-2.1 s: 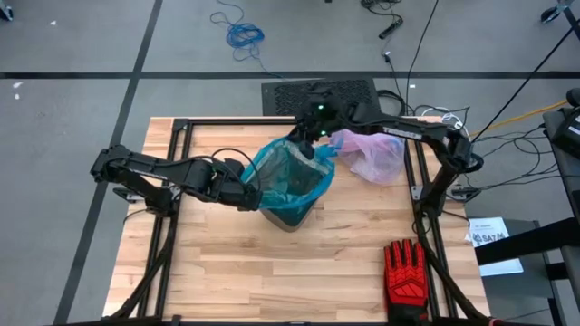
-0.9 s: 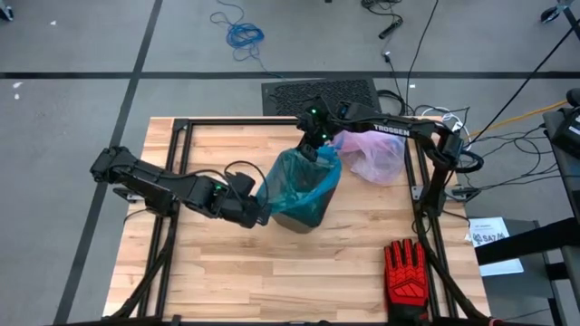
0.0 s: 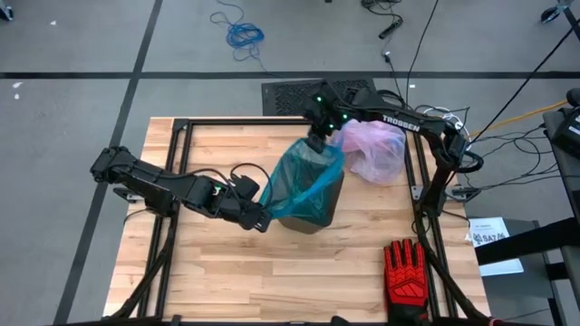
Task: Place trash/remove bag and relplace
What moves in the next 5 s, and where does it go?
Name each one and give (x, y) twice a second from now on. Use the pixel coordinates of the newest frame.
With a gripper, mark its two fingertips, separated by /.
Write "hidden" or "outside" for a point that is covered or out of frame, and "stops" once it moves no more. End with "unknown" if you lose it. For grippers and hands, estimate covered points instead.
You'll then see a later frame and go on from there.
robot's right gripper: (303, 140)/(306, 134) (321, 151)/(323, 144) (323, 155)/(322, 148) (319, 190)/(319, 189) (333, 221)/(333, 221) (333, 225)/(333, 225) (325, 218)/(325, 218) (326, 226)/(327, 224) (335, 178)/(338, 172) (325, 162)/(325, 162) (335, 163)/(335, 163)

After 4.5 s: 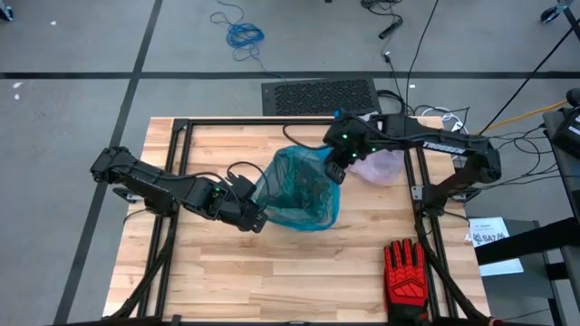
robot's left gripper: (253, 203)/(259, 208) (252, 203)/(259, 207) (253, 203)/(260, 207) (252, 205)/(259, 210) (252, 206)/(259, 211) (251, 206)/(258, 211) (251, 202)/(258, 207) (255, 209)/(261, 214) (265, 219)/(271, 224) (257, 220)/(262, 226) (251, 211)/(256, 215)
robot's right gripper: (325, 162)/(325, 162) (335, 163)/(335, 163) (338, 176)/(338, 176) (343, 171)/(343, 171) (334, 184)/(334, 184) (335, 176)/(335, 176) (338, 195)/(338, 195) (342, 191)/(342, 191) (345, 190)/(345, 190) stops

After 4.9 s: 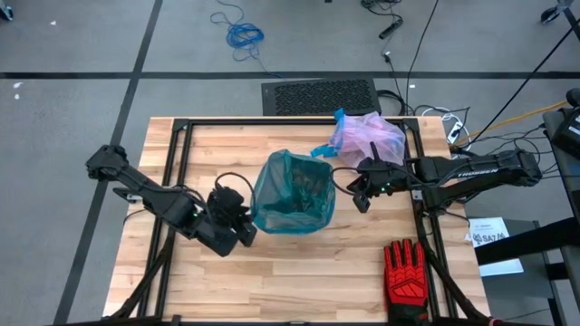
teal plastic trash bag: (294, 193) (294, 193) (294, 193) (295, 192) (298, 189) (298, 190) (303, 191) (307, 188) (311, 184) stops
small grey trash bin: (295, 192) (295, 192) (295, 192) (296, 192) (300, 190) (300, 190) (305, 191) (308, 189) (312, 187) stops
robot's left gripper: (251, 210)/(257, 215) (250, 225)/(250, 225) (235, 180)/(235, 180) (254, 187)/(254, 187) (259, 191)/(259, 191) (255, 171)/(255, 171) (275, 187)/(275, 187) (277, 203)/(277, 203) (281, 191)/(281, 191) stops
robot's right gripper: (347, 188)/(347, 188) (347, 188)/(347, 188) (347, 188)/(347, 188) (346, 188)/(346, 188) (345, 188)/(345, 188) (345, 188)/(345, 188) (345, 185)/(345, 185) (345, 185)/(345, 185) (342, 182)/(342, 182) (356, 176)/(358, 175) (349, 192)/(349, 192)

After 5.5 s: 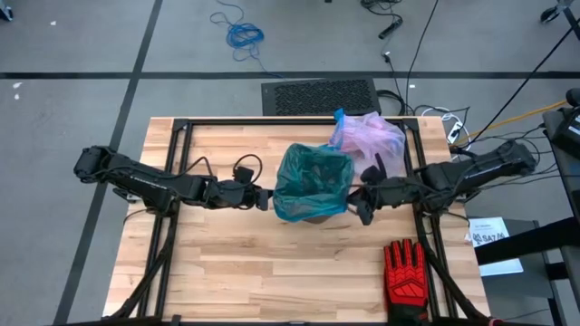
robot's left gripper: (276, 192)/(276, 192) (275, 193)/(275, 193) (274, 193)/(274, 193) (269, 169)/(269, 169) (281, 173)/(281, 173) (286, 183)/(286, 183) (287, 189)/(287, 189) (287, 189)/(287, 189) (281, 180)/(281, 180) (261, 159)/(261, 159) (248, 153)/(248, 153)
robot's right gripper: (345, 199)/(345, 199) (346, 217)/(346, 217) (348, 220)/(348, 220) (353, 192)/(353, 192) (341, 193)/(341, 193) (344, 194)/(344, 194) (351, 192)/(351, 192) (353, 155)/(353, 155) (321, 164)/(321, 164) (309, 180)/(309, 180) (308, 176)/(308, 176)

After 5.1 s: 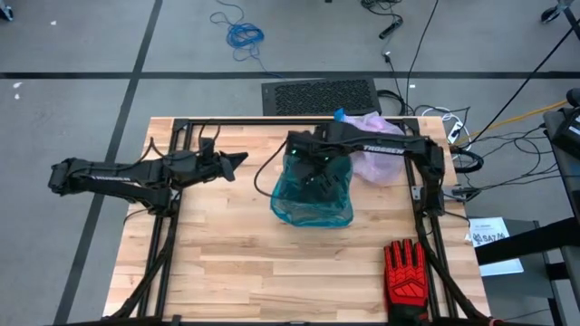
robot's right gripper: (309, 171)/(309, 171) (315, 178)/(315, 178) (306, 173)/(306, 173) (307, 183)/(307, 183) (309, 193)/(309, 193) (305, 189)/(305, 189) (310, 195)/(310, 195) (308, 188)/(308, 188) (301, 176)/(301, 176) (298, 185)/(298, 185) (304, 172)/(304, 172)

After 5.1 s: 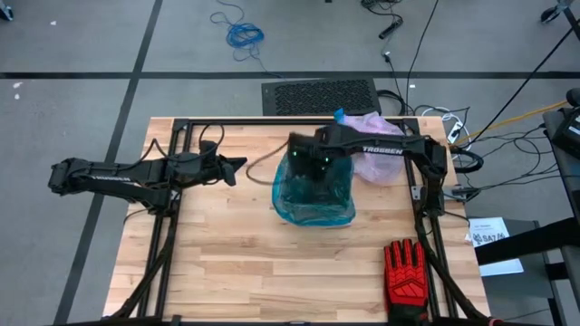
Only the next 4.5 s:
teal plastic trash bag: (314, 187) (314, 187) (313, 187) (313, 187) (312, 187) (307, 187) (295, 183) (293, 177) stops
small grey trash bin: (314, 186) (314, 186) (314, 186) (314, 186) (313, 186) (308, 186) (296, 182) (294, 176) stops
robot's left gripper: (247, 159)/(247, 159) (248, 156)/(248, 156) (271, 151)/(271, 151) (284, 160)/(284, 160) (281, 165)/(281, 165) (262, 155)/(262, 155) (267, 175)/(267, 175) (264, 170)/(264, 170) (252, 162)/(252, 162) (227, 155)/(227, 155)
robot's right gripper: (308, 176)/(308, 176) (306, 167)/(306, 167) (328, 138)/(328, 138) (350, 155)/(350, 155) (360, 171)/(360, 171) (342, 192)/(342, 192) (326, 184)/(326, 184) (327, 170)/(327, 170) (348, 161)/(348, 161) (363, 153)/(363, 153)

